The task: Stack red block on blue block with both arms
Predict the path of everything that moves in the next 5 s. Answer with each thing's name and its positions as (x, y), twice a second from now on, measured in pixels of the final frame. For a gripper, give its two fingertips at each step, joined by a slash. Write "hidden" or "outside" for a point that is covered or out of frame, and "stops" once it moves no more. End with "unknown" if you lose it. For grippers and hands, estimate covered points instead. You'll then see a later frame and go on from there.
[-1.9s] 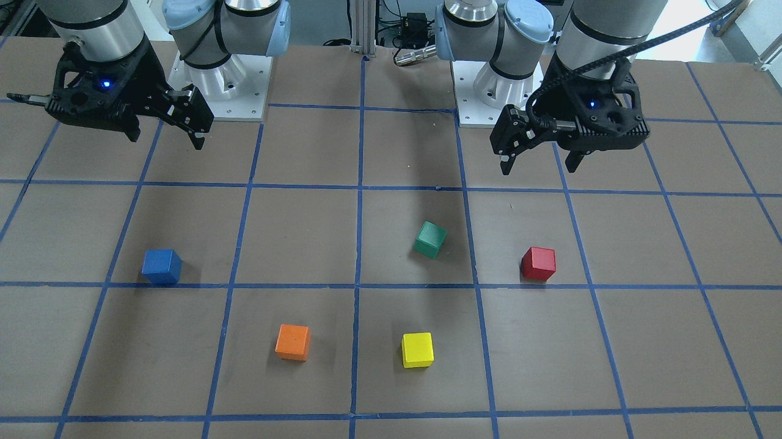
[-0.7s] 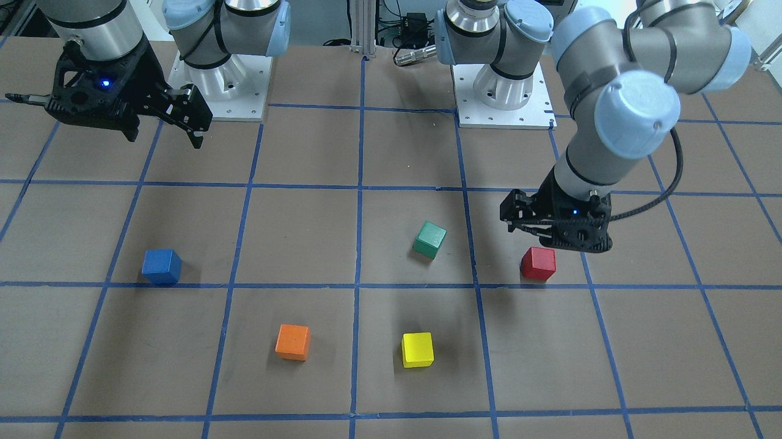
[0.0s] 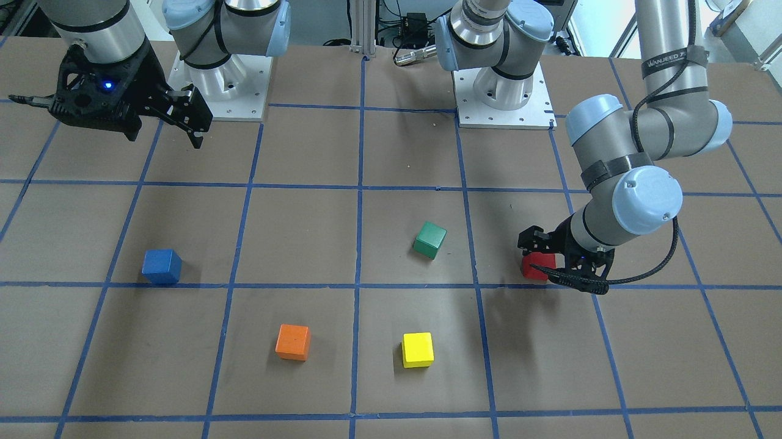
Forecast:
red block: (538, 263) (540, 266) (519, 271) (453, 278) (388, 285) (358, 287) stops
robot's left gripper: (569, 263)/(526, 252) (559, 267)/(521, 257) (552, 277)/(527, 271) (480, 284)/(452, 281) (390, 286)/(362, 284) (375, 285)/(348, 284) (389, 287)/(342, 285) (453, 256)/(395, 249) (551, 178)/(485, 167) (555, 175)/(492, 166) (577, 169)/(515, 164)
robot's right gripper: (198, 145)/(139, 138) (198, 145)/(139, 138) (198, 145)/(139, 138) (198, 145)/(139, 138) (198, 145)/(139, 138) (198, 145)/(138, 138) (199, 147)/(140, 140) (208, 160)/(152, 153) (249, 201)/(195, 193) (317, 253)/(268, 242) (357, 286)/(310, 275)

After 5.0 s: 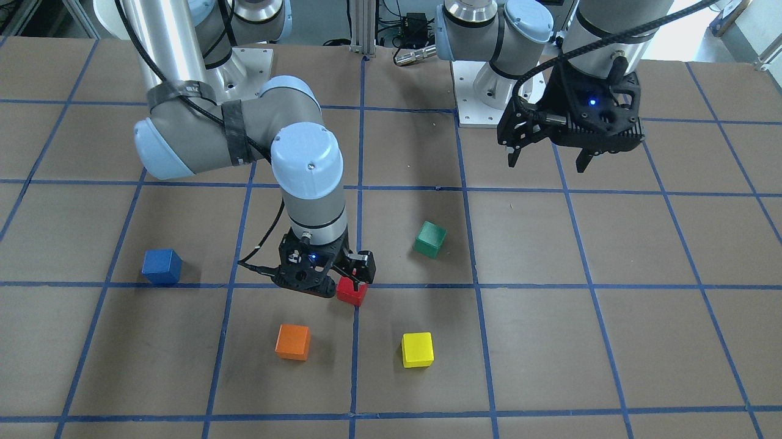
red block: (352, 289) (351, 289) (349, 290) (336, 284) (286, 261) (237, 238) (198, 241) (159, 245) (143, 250) (146, 255) (149, 261)
robot's right gripper: (354, 284)/(307, 274) (371, 292)/(327, 283) (373, 288)/(332, 279) (362, 279)/(337, 274) (334, 257)/(306, 250) (255, 228)/(225, 224) (186, 217)/(156, 218) (161, 232)/(131, 235) (160, 251)/(130, 254) (163, 256)/(134, 259) (167, 252)/(138, 255)

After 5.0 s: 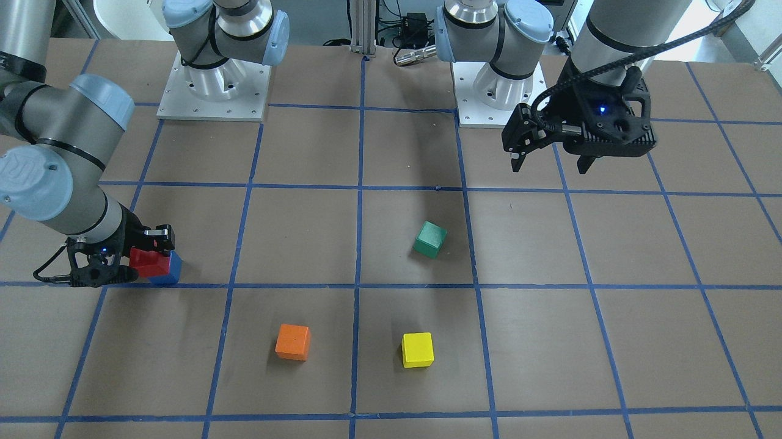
robot's right gripper: (168, 252)/(139, 255) (162, 251)/(133, 254) (164, 250)/(136, 253) (165, 249)/(136, 252) (168, 248)/(130, 251) (168, 243)/(118, 247) (151, 184)/(94, 185) (197, 149)/(138, 148) (216, 144)/(158, 137) (204, 130)/(146, 121) (204, 129)/(146, 120)

